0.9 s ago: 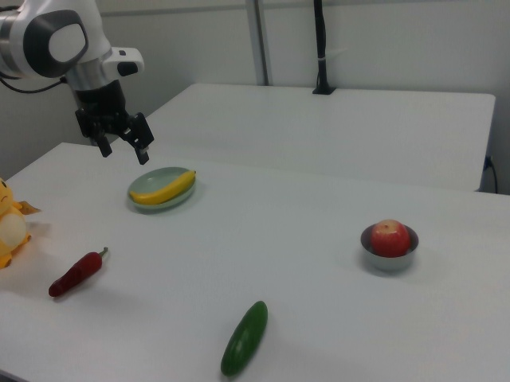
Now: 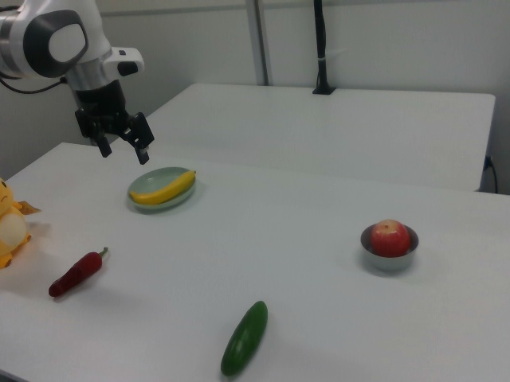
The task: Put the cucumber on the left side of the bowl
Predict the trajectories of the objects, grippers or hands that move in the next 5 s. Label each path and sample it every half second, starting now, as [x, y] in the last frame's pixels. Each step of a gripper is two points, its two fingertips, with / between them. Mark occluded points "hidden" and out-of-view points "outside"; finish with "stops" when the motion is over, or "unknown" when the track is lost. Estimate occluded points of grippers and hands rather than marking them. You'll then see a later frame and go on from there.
green cucumber: [245, 338] [245, 338] [245, 338] [245, 338] [245, 338] [248, 325] [252, 311] [260, 293] [298, 251] [322, 232] [330, 238]
gripper: [144, 162]/[110, 156] [144, 164]/[109, 159] [163, 179]/[123, 177] [225, 205]/[184, 203] [260, 275]/[219, 270] [272, 322]/[231, 317] [262, 343]/[240, 340] [274, 296]/[252, 291] [316, 242]/[296, 238] [338, 237]/[319, 235] [343, 237]/[323, 235]

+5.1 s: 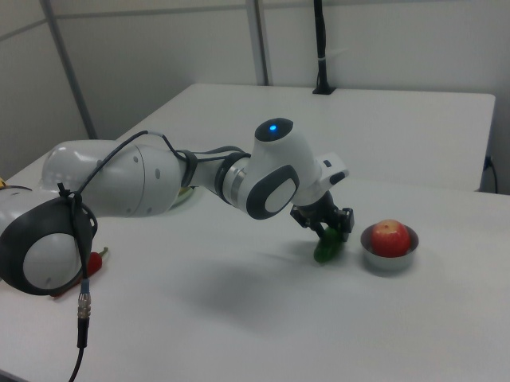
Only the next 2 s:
gripper: [345, 238]/[324, 236] [358, 223]/[323, 219] [325, 188]/[289, 178] [247, 160]/[217, 140] [151, 142]/[122, 125]

